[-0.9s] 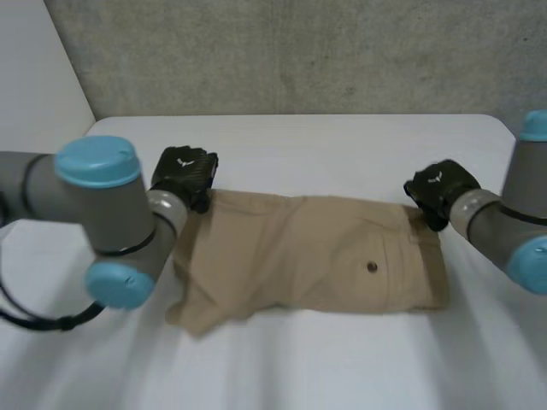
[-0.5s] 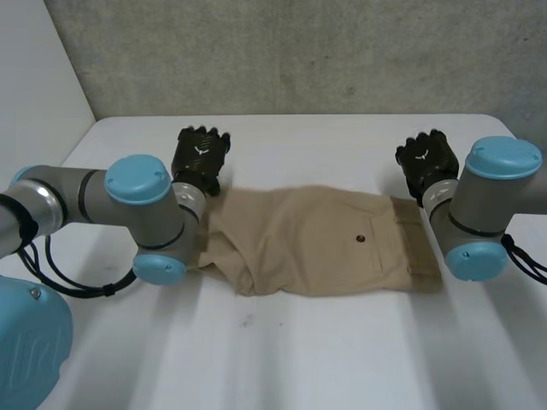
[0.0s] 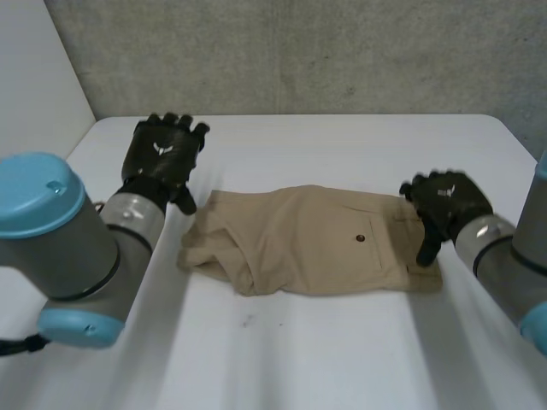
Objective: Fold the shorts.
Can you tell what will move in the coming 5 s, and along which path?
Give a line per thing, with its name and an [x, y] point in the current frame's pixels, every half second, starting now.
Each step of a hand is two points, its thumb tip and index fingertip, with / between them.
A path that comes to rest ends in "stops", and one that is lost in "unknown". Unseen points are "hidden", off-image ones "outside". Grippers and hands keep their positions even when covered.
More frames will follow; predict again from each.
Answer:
tan shorts: [309, 241] [309, 241] [308, 240] [304, 241] [301, 242] [303, 245] [324, 252] [345, 260] [345, 271] [313, 288] [321, 296]
left robot hand: [191, 210]/[204, 128] [178, 288]/[189, 233] [170, 264]/[179, 237] [175, 274]/[188, 239] [191, 245]/[200, 200] [193, 283]/[200, 236] [185, 281]/[196, 223] [178, 279]/[193, 210] [184, 272]/[201, 194] [209, 259]/[227, 176] [290, 319]/[297, 239]
right robot hand: [423, 261]/[403, 191] [419, 296]/[400, 234] [415, 295]/[398, 238] [415, 292]/[400, 236] [417, 289]/[401, 233] [422, 289]/[406, 235] [455, 278]/[441, 236] [487, 268]/[475, 237] [453, 280]/[431, 243] [320, 327]/[268, 255] [364, 292]/[330, 230]

